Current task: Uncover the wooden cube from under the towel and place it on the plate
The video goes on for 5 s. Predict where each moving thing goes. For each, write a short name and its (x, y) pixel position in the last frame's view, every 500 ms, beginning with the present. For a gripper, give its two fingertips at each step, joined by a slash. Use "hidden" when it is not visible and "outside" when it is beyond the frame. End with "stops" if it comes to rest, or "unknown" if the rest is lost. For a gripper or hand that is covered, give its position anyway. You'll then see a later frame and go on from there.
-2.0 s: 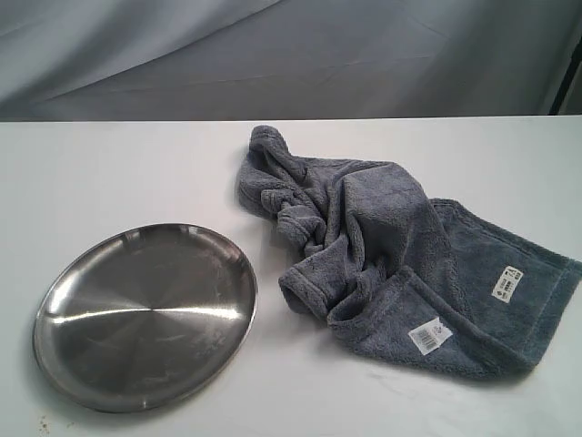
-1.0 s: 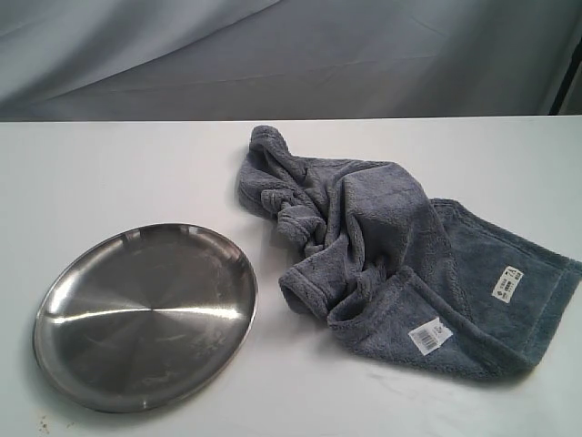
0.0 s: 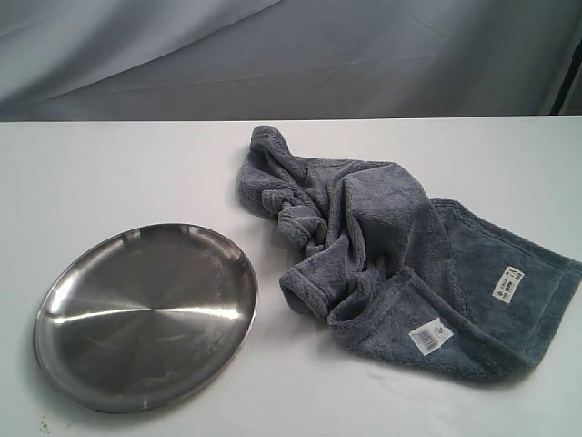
robot's right gripper: outside outside (553, 154)/(553, 154) (480, 199)/(480, 199) (344, 207)/(344, 207) (357, 141)/(357, 141) (418, 122)/(418, 122) (461, 184)/(461, 184) (487, 218)/(487, 218) (485, 280)/(485, 280) (498, 286)/(498, 286)

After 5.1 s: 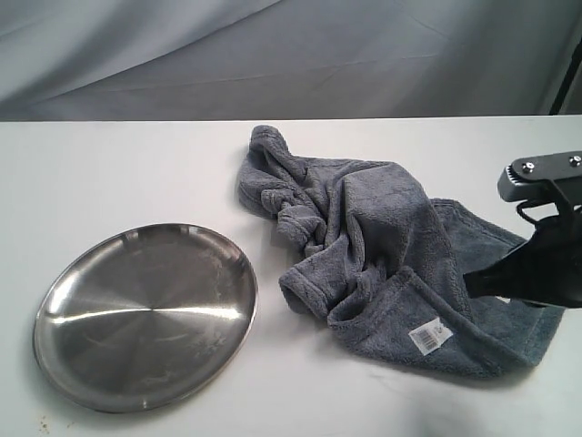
grey towel: (400, 257) (400, 257) (399, 257) (398, 257) (372, 199) (349, 152) (345, 159) (344, 173) (328, 185) (311, 196) (307, 198)
robot's right gripper: (501, 283)/(502, 283) (473, 326)/(524, 312) (472, 350)/(507, 342) (487, 341)/(489, 340) (469, 78)/(471, 78) outside (497, 8)/(498, 8) (418, 29)/(420, 29) (291, 69)/(292, 69) (214, 104)/(231, 103) (232, 79)/(279, 74)

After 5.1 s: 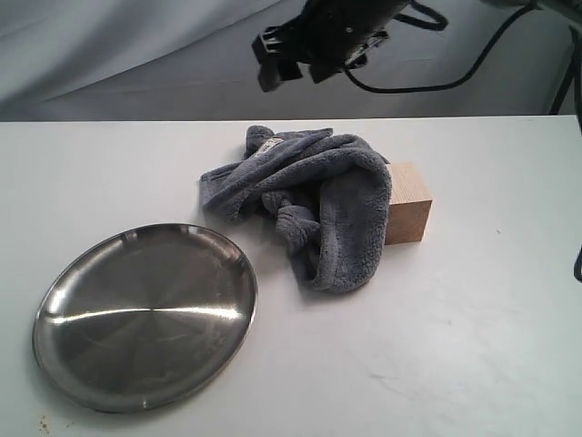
grey towel: (307, 198) (307, 198) (307, 198) (307, 198) (303, 184) (291, 171) (284, 170) (286, 179) stops
robot's right gripper: (262, 87)/(308, 79) (355, 164)/(402, 146) (352, 177)/(394, 160) (356, 185)/(387, 173) (366, 146)/(368, 145) (277, 57)/(279, 57) (252, 81)/(290, 75) (283, 75)/(313, 70) (386, 143)/(386, 143) (377, 158)/(419, 148) (366, 182)/(430, 168)

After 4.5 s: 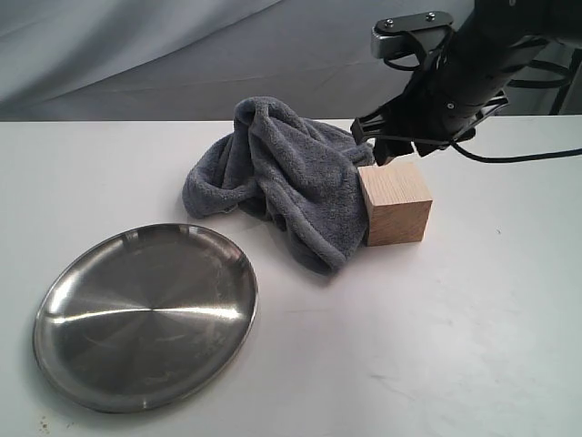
wooden cube: (395, 204) (396, 204) (397, 204) (407, 175) (420, 138) (267, 196) (180, 264) (144, 303) stops
robot's right gripper: (377, 158)/(419, 148) (366, 182)/(430, 168) (364, 194)/(425, 183) (362, 196)/(416, 188) (385, 121)/(447, 108) (230, 187)/(289, 158) (136, 286)/(196, 240) (110, 318)/(166, 269) (94, 301)/(159, 250) (169, 232)/(172, 230) (324, 206)/(324, 205)

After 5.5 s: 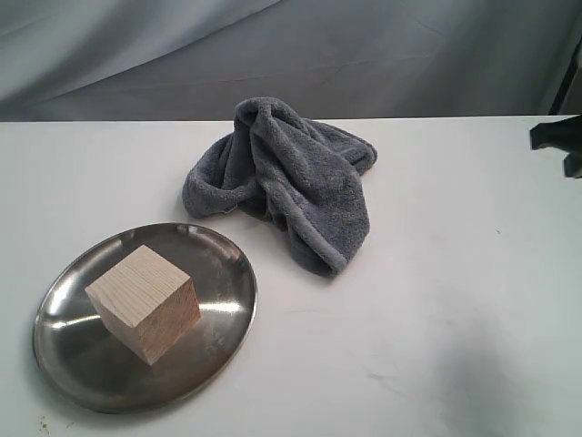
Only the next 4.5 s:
robot's right gripper: (567, 169)/(567, 169) outside outside outside outside outside outside outside stops

